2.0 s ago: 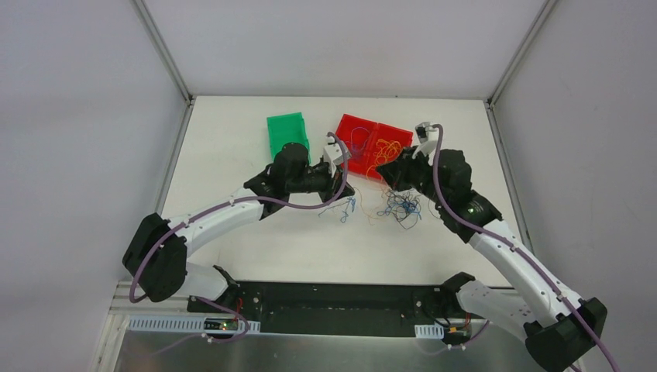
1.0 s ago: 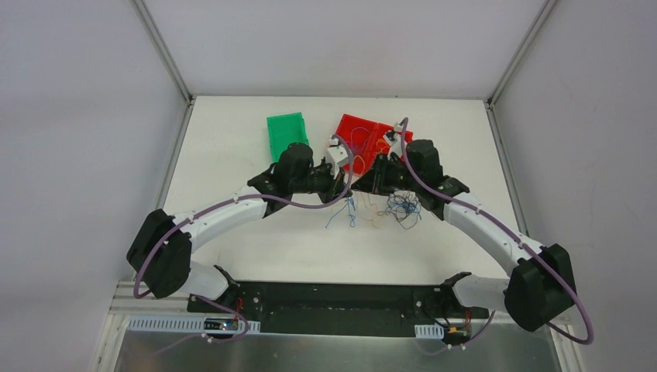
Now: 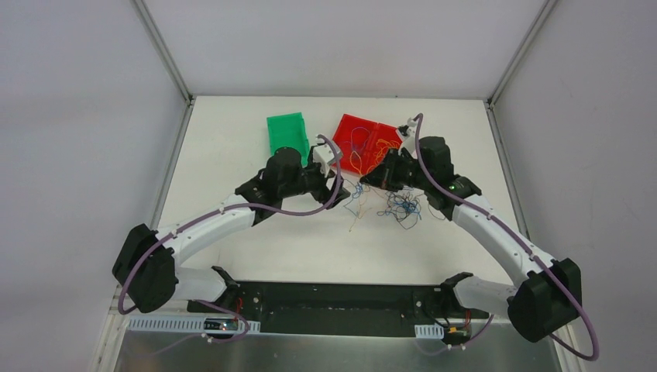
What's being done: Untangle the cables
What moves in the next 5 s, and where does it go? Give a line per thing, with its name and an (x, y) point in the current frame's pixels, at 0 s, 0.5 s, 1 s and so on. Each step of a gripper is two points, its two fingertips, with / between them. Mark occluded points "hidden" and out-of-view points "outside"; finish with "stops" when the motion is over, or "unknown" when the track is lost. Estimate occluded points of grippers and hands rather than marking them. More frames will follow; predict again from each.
thin yellow cable: (359, 187) (358, 176) (358, 170) (385, 161) (391, 156) (385, 158) stops
thin blue cable: (354, 193) (356, 181) (351, 174) (321, 158) (307, 156) (300, 160) (294, 161) (299, 163) (304, 166) (316, 161) (344, 128)
robot's left gripper: (336, 173)/(350, 192) (336, 173)/(351, 196) (339, 173)/(351, 190) (320, 161)/(320, 161) (293, 157)/(293, 157) (295, 158)/(295, 158) (296, 162)/(297, 162) (296, 162)/(296, 162) (299, 162)/(299, 162) (318, 160)/(318, 160) (340, 129)/(340, 129)
robot's right gripper: (361, 180)/(361, 180) (362, 167)/(362, 167) (358, 159)/(358, 159) (383, 149)/(383, 149) (397, 154)/(397, 154) (391, 133)/(391, 133) (388, 149)/(388, 149) (387, 150)/(394, 149) (387, 129)/(404, 130) (391, 150)/(418, 155) (399, 156)/(424, 162)

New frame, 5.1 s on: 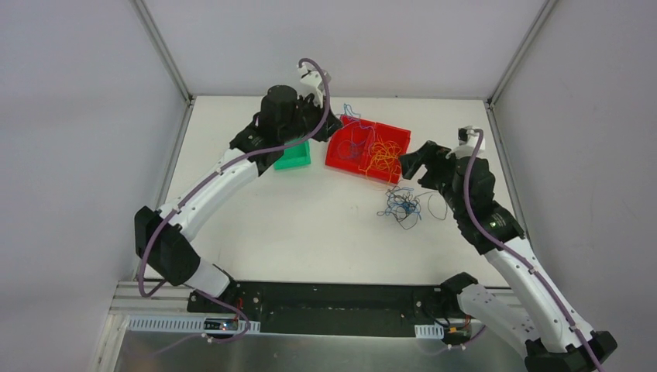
thin blue cable: (352, 118) (353, 117) (355, 134) (352, 141) stops
thin black cable: (416, 204) (416, 204) (416, 204) (416, 204) (416, 204) (415, 205) (400, 210) (384, 216) (381, 217) stops
thin blue cable: (402, 208) (402, 208) (402, 208) (402, 208) (402, 208) (401, 208) (388, 211) (371, 217) stops
thin black cable: (401, 206) (401, 206) (401, 206) (401, 206) (401, 206) (401, 206) (388, 209) (367, 216) stops
robot's left gripper: (343, 123)/(344, 123) (353, 116)/(353, 116) (352, 137)/(353, 137) (346, 150)/(353, 152) (345, 129)/(363, 133) (354, 182)/(377, 197) (334, 176)/(358, 193) (343, 184)/(361, 204) (345, 186)/(362, 203) (338, 184)/(356, 198) (337, 183)/(355, 196)
robot's right gripper: (401, 156)/(426, 162) (403, 155)/(428, 162) (403, 156)/(428, 162) (401, 156)/(426, 163) (409, 168)/(432, 179) (406, 185)/(425, 196) (393, 200)/(396, 201) (371, 200)/(385, 203) (384, 201)/(408, 209) (395, 198)/(413, 207) (397, 208)/(397, 208)

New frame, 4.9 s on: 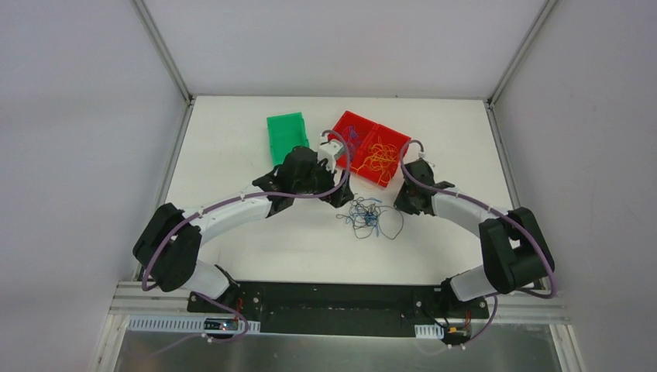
thin black cable: (379, 219) (381, 220) (378, 217) (378, 211) (381, 198) (383, 185) (393, 176) (400, 178) (361, 198) (340, 212) (338, 220)
thin blue cable: (366, 217) (366, 217) (366, 216) (363, 211) (352, 194) (341, 177) (315, 175) (271, 186) stops
thin black cable: (362, 217) (362, 217) (362, 216) (359, 210) (347, 196) (335, 181) (310, 175) (269, 182) (267, 180) stops
robot's left gripper: (336, 182)/(354, 195) (338, 184)/(356, 197) (338, 184)/(356, 197) (337, 187)/(356, 200) (343, 199)/(361, 210) (339, 199)/(340, 199) (287, 176)/(288, 176) (245, 178)/(245, 178) (248, 178)/(249, 178) (260, 171)/(260, 171) (260, 169)/(260, 169)
robot's right gripper: (397, 206)/(398, 206) (390, 198)/(405, 205) (393, 213)/(406, 218) (398, 211)/(398, 211) (400, 206)/(400, 206) (413, 199)/(413, 199) (474, 184)/(474, 184) (523, 188)/(523, 188) (450, 190)/(450, 190) (377, 205)/(403, 204) (313, 190)/(334, 182)

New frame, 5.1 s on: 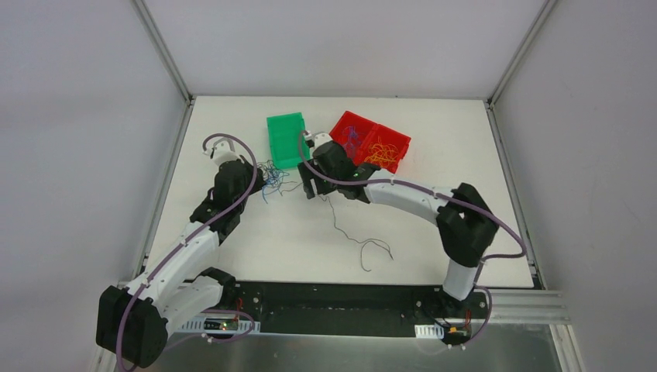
thin black cable: (338, 221) (338, 221) (351, 211) (369, 222) (376, 232) (368, 231) (368, 231) (368, 231) (369, 231) (370, 229) (351, 209)
thin blue cable: (273, 182) (272, 181) (268, 179) (262, 184) (262, 190) stops
thin black cable: (270, 177) (269, 177) (264, 175) (260, 179) (260, 186) stops
robot's left gripper: (260, 169)/(260, 169) (259, 169)/(259, 168) (247, 171)/(247, 171) (243, 175)/(243, 174) (238, 182)/(261, 170) (273, 178)/(300, 175) (317, 190)/(340, 193) (330, 194)/(350, 196) (339, 198)/(355, 200) (350, 204)/(350, 204) (341, 195)/(341, 195)
robot's right gripper: (306, 188)/(326, 180) (307, 189)/(311, 187) (342, 178)/(342, 178) (378, 177)/(378, 177) (377, 182)/(379, 182) (370, 190)/(399, 190) (375, 237)/(402, 239) (368, 258)/(383, 258) (376, 256)/(376, 256) (379, 251)/(379, 251) (359, 218)/(359, 218)

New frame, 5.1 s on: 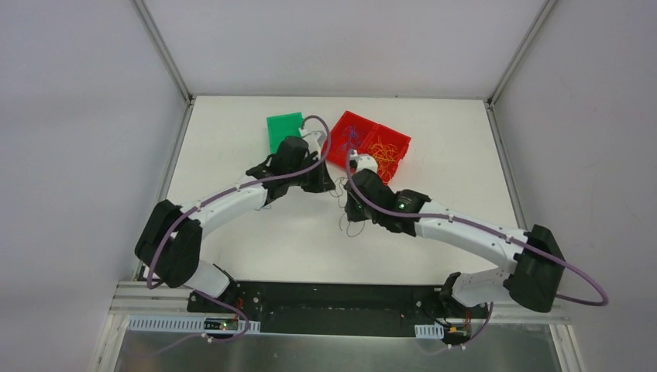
thin black cable: (345, 202) (310, 167) (294, 148) (290, 144) (290, 146) (288, 145) stops
robot's left gripper: (334, 185)/(335, 185) (293, 156)/(294, 156) (280, 136)/(280, 136) (277, 127)/(277, 127) (279, 138)/(279, 138) (275, 137)/(279, 136) (269, 130)/(279, 127) (273, 125)/(290, 120) (279, 134)/(292, 131) (272, 129)/(293, 123) (260, 161)/(281, 153)
robot's right gripper: (347, 208)/(347, 208) (312, 157)/(312, 157) (293, 140)/(293, 140) (285, 130)/(285, 130) (285, 138)/(290, 136) (291, 133)/(301, 131) (295, 130)/(311, 128) (309, 127)/(326, 125) (321, 112)/(340, 110) (335, 118)/(360, 117) (353, 193)/(376, 191)

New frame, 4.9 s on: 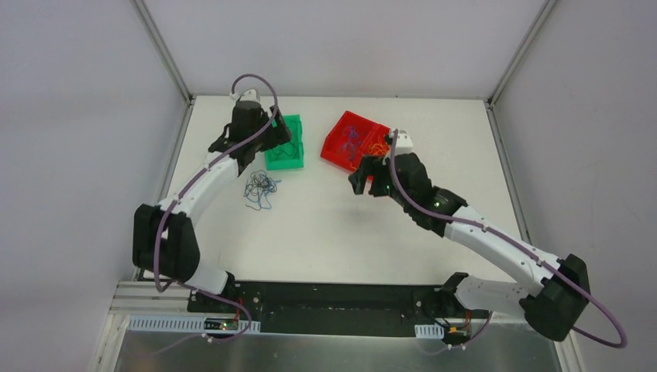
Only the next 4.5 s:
thin blue cable: (262, 190) (262, 190) (262, 190) (262, 190) (294, 201) (341, 214) (342, 208) (345, 200) (348, 195) (370, 187)
thin black cable: (260, 186) (260, 186) (260, 186) (260, 187) (291, 194) (334, 202) (334, 197) (339, 192) (305, 190) (286, 188)
robot's left gripper: (269, 138)/(289, 131) (245, 178)/(267, 170) (252, 176)/(258, 175) (254, 179)/(255, 179) (306, 179)/(306, 179) (329, 178)/(329, 178) (334, 183)/(334, 183) (327, 179)/(327, 179) (252, 174)/(252, 174) (234, 178)/(234, 178)
robot's right gripper: (351, 176)/(374, 175) (344, 199)/(366, 195) (344, 198)/(367, 194) (344, 198)/(367, 194) (346, 197)/(368, 193) (347, 199)/(368, 196) (342, 205)/(358, 202) (355, 196)/(355, 196) (409, 178)/(409, 178) (460, 181)/(460, 181)

